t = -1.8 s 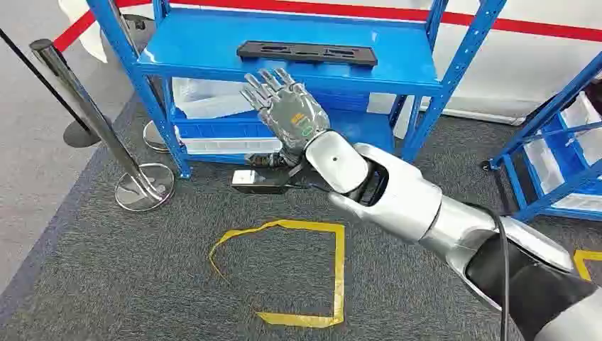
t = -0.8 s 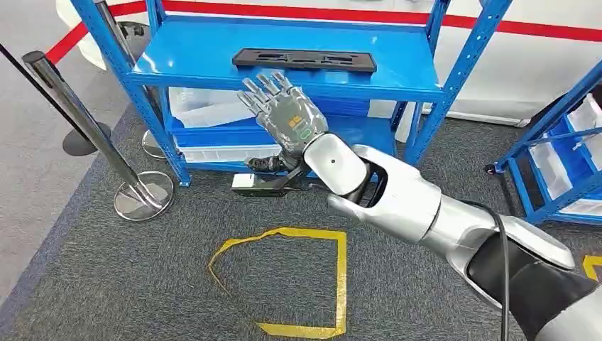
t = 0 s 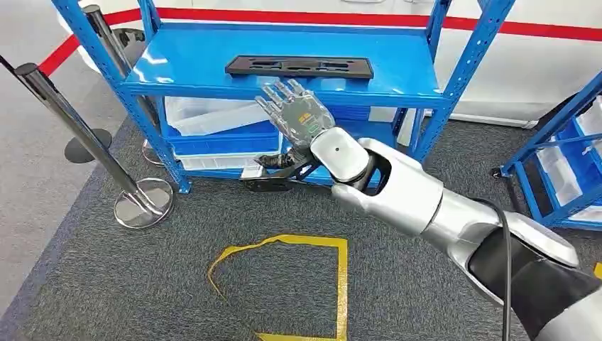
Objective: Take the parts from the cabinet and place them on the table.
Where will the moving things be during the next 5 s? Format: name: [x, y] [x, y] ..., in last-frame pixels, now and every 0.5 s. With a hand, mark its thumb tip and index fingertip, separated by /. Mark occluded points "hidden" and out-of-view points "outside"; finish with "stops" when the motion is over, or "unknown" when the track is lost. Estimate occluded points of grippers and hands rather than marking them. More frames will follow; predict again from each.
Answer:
black license plate holder: [299, 67] [314, 73] [299, 77] [313, 83] [302, 88] [304, 94] [307, 100] [322, 107] [312, 113] [317, 121] [314, 128]
five-fingered robot hand: [256, 159]/[257, 98] [263, 142]/[269, 83] [269, 138]/[275, 80] [265, 139]/[271, 82] [269, 140]/[275, 82] [272, 145]/[276, 89] [275, 149]/[277, 97] [286, 142]/[293, 93] [301, 148]/[309, 105] [308, 154]/[316, 115] [310, 155]/[317, 118]

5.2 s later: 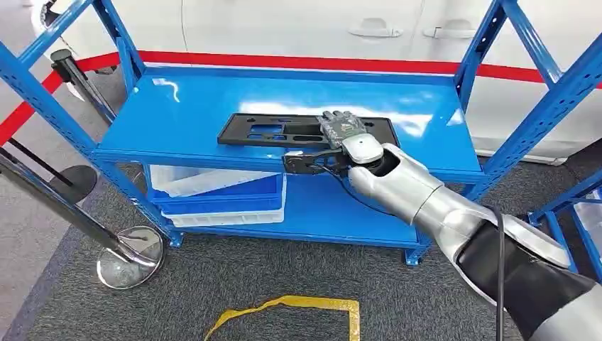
black license plate holder: [309, 131] [328, 140] [317, 150] [325, 155] [317, 155] [325, 157] [320, 152] [316, 147] [308, 130] [268, 80] [245, 61]
five-fingered robot hand: [311, 154]/[318, 118] [307, 155]/[313, 119] [308, 157]/[314, 121] [308, 164]/[310, 139] [311, 164]/[313, 142] [311, 163]/[312, 142] [312, 163]/[312, 142] [312, 157]/[312, 136] [308, 143]/[303, 122] [277, 102]/[267, 77] [262, 88]/[249, 56]

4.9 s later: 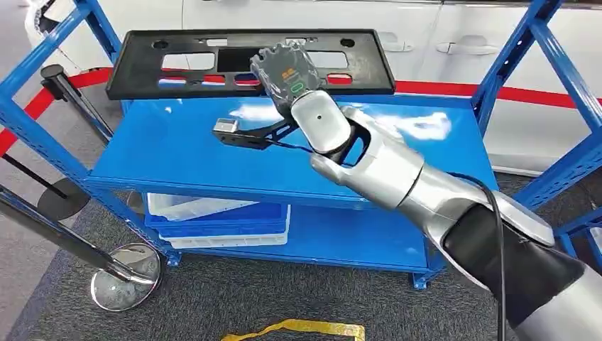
black license plate holder: [251, 63] [222, 51] [216, 52] [217, 54] [227, 58] [238, 61] [234, 62] [241, 63] [234, 65] [245, 68] [248, 74]
five-fingered robot hand: [266, 90]/[254, 59] [245, 80]/[229, 44] [242, 81]/[225, 45] [243, 83]/[225, 47] [251, 87]/[233, 52] [258, 90]/[241, 57] [258, 90]/[240, 57] [263, 91]/[246, 57] [259, 93]/[241, 58] [265, 96]/[249, 62] [266, 102]/[250, 69]

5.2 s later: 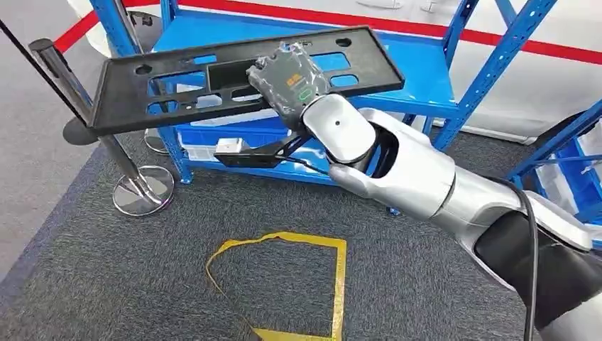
black license plate holder: [248, 77] [249, 71] [251, 73] [255, 75] [248, 75] [257, 73] [262, 84] [275, 89] stops
five-fingered robot hand: [266, 105]/[250, 72] [268, 99]/[251, 66] [267, 100]/[250, 67] [269, 102]/[253, 70] [262, 102]/[246, 70] [267, 101]/[252, 69] [272, 112]/[257, 81] [282, 117]/[268, 87] stops

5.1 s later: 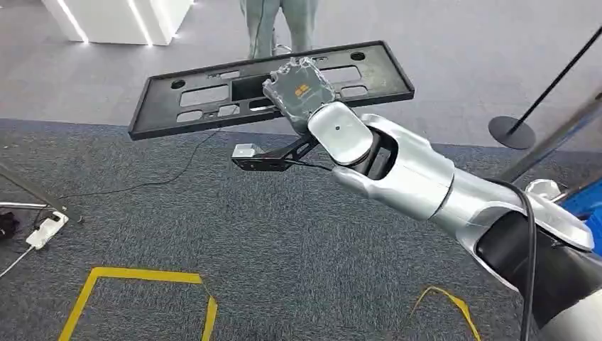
black license plate holder: [273, 88] [273, 85] [269, 85] [265, 87] [264, 88] [263, 88] [263, 86] [261, 82] [260, 74] [260, 54] [259, 33]
five-fingered robot hand: [280, 114]/[265, 85] [280, 112]/[265, 83] [278, 112]/[262, 82] [275, 114]/[259, 83] [273, 115]/[257, 85] [271, 115]/[256, 85] [272, 113]/[256, 83] [271, 109]/[255, 79] [271, 101]/[255, 70] [269, 80]/[253, 46] [268, 59]/[252, 21]

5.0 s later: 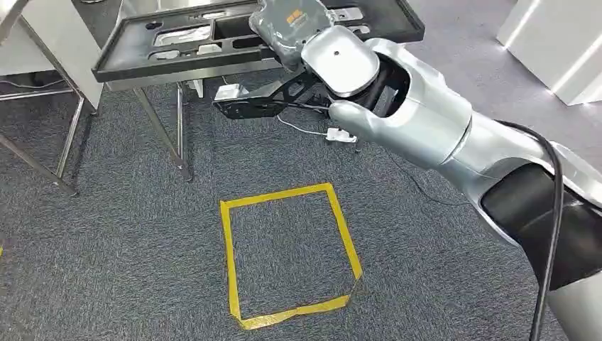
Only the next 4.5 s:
black license plate holder: [259, 33] [256, 28] [242, 35] [242, 43] [242, 48] [243, 54] [248, 60] [239, 64] [219, 64] [220, 63]
five-fingered robot hand: [268, 59]/[252, 21] [267, 55]/[250, 17] [257, 62]/[240, 26] [257, 69]/[240, 35] [256, 74]/[239, 41] [256, 80]/[239, 46] [259, 85]/[243, 52] [251, 89]/[235, 57] [234, 90]/[218, 57] [234, 88]/[219, 56]

